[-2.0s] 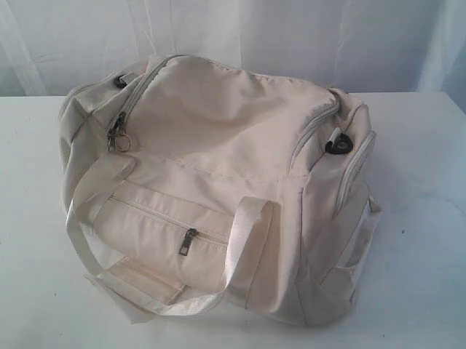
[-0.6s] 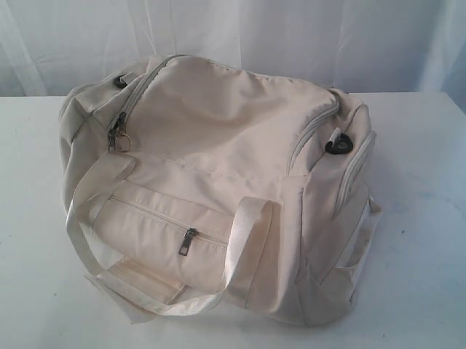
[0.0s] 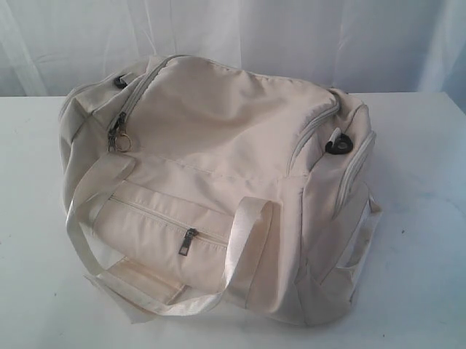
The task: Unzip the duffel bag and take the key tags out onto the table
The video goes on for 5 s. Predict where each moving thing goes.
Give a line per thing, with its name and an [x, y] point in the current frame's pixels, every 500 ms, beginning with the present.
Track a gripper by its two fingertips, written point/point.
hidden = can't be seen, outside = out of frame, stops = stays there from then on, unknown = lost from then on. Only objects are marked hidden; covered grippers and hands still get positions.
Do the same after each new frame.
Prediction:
robot's left gripper: outside outside outside outside outside [84, 120]/[86, 119] [243, 169]/[246, 170] [70, 125]/[73, 126] [74, 141]/[79, 140] [64, 143]/[100, 137] [94, 164]/[97, 163]

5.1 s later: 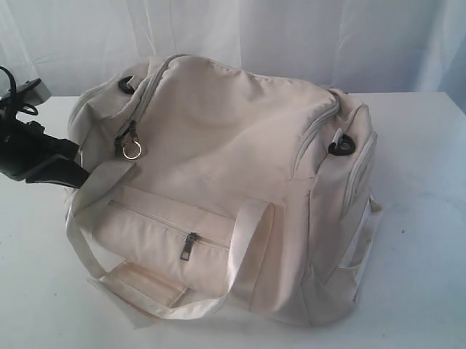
beige duffel bag: [223, 190] [224, 197] [224, 204] stops
robot's left gripper: [97, 168]/[99, 168] [91, 186]/[93, 186] [84, 200]/[87, 199] [84, 200]/[87, 199] [85, 198]/[88, 198] [85, 198]/[88, 197] [87, 196]/[89, 196] [88, 196]/[90, 195] [89, 194]/[91, 194] [90, 191]/[93, 190] [90, 196]/[93, 196]
robot's right gripper: outside outside outside [199, 130]/[199, 130] [145, 166]/[160, 156] [112, 171]/[141, 139] [125, 182]/[146, 158] [131, 152]/[135, 147] [136, 113]/[140, 107] [170, 83]/[174, 79] [184, 73]/[185, 72]

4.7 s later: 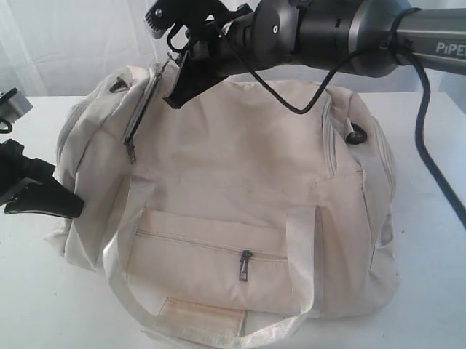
robot's left gripper: [90, 193]/[92, 192] [90, 195]/[92, 195] [88, 134]/[111, 124] [133, 84]/[161, 93] [151, 112]/[156, 114] [149, 115]/[152, 116] [145, 131]/[147, 132] [133, 92]/[136, 93] [138, 112]/[148, 116] [140, 116]/[146, 119] [126, 127]/[133, 130]
robot's right gripper: [181, 65]/[183, 64] [184, 78]/[185, 77] [179, 96]/[180, 95] [156, 88]/[157, 87] [149, 85]/[150, 84] [166, 84]/[166, 83] [166, 65]/[167, 65] [174, 77]/[175, 76] [171, 80]/[172, 79] [170, 65]/[171, 64] [171, 66]/[171, 65]

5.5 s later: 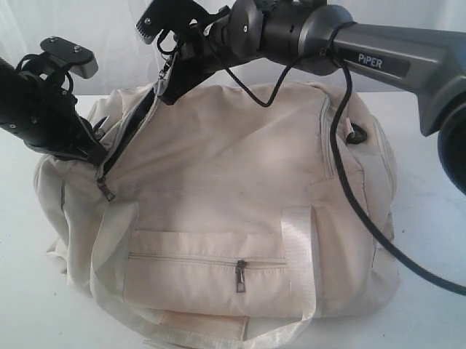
beige duffel bag: [220, 207] [220, 207] [220, 207] [222, 206] [222, 206] [222, 206] [222, 205] [222, 203] [226, 203] [230, 202] [230, 201]
robot's left gripper: [113, 132]/[120, 135] [111, 134]/[119, 137] [112, 134]/[120, 137] [120, 95]/[150, 104] [159, 73]/[193, 83] [173, 88]/[175, 89] [176, 85]/[178, 86] [167, 86]/[169, 87] [165, 82]/[168, 83] [169, 71]/[197, 82] [188, 23]/[221, 38]
robot's right gripper: [173, 66]/[174, 66] [174, 71]/[175, 70] [193, 76]/[194, 76] [190, 73]/[191, 73] [184, 71]/[184, 70] [185, 69]/[186, 69] [191, 77]/[192, 77] [215, 83]/[215, 83] [264, 76]/[265, 76] [265, 72]/[266, 71] [259, 73]/[259, 73]

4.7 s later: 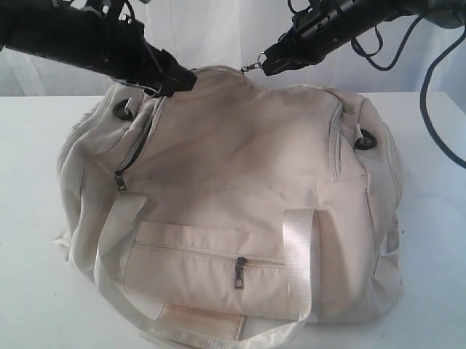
robot's left gripper: [173, 42]/[207, 57] [199, 45]/[230, 59] [221, 66]/[224, 67] [210, 75]/[213, 76] [207, 76]/[210, 77] [208, 72]/[211, 73] [188, 60]/[219, 84] [231, 27]/[255, 60] [233, 55]/[236, 60] [221, 67]/[225, 71] [223, 67]/[226, 72]
robot's right gripper: [262, 72]/[263, 72] [258, 75]/[259, 75] [258, 76]/[258, 76] [265, 84]/[265, 84] [269, 83]/[270, 83] [269, 79]/[270, 79] [276, 78]/[277, 78] [255, 79]/[256, 79] [252, 90]/[253, 90] [257, 96]/[257, 95] [267, 88]/[267, 87]

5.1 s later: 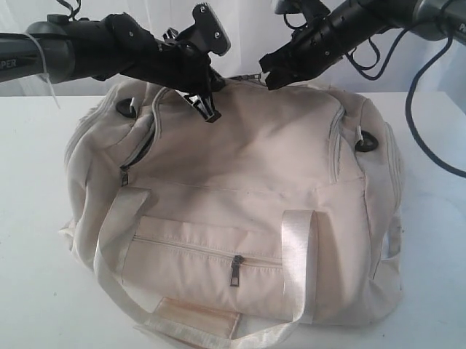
robot's left gripper: [224, 68]/[227, 72] [225, 57]/[229, 61] [221, 52]/[225, 57] [220, 41]/[224, 46] [219, 45]/[222, 50] [216, 50]/[219, 55] [216, 50]/[219, 54] [217, 50]/[221, 54] [221, 50]/[225, 54] [206, 57]/[223, 85] [204, 104]/[205, 107]
robot's right gripper: [269, 88]/[270, 87] [272, 82]/[273, 82] [259, 56]/[260, 56] [262, 52]/[263, 53] [256, 53]/[257, 54] [223, 60]/[223, 61] [235, 61]/[236, 61] [247, 73]/[248, 73] [268, 76]/[270, 77] [263, 77]/[264, 77] [253, 89]/[254, 90]

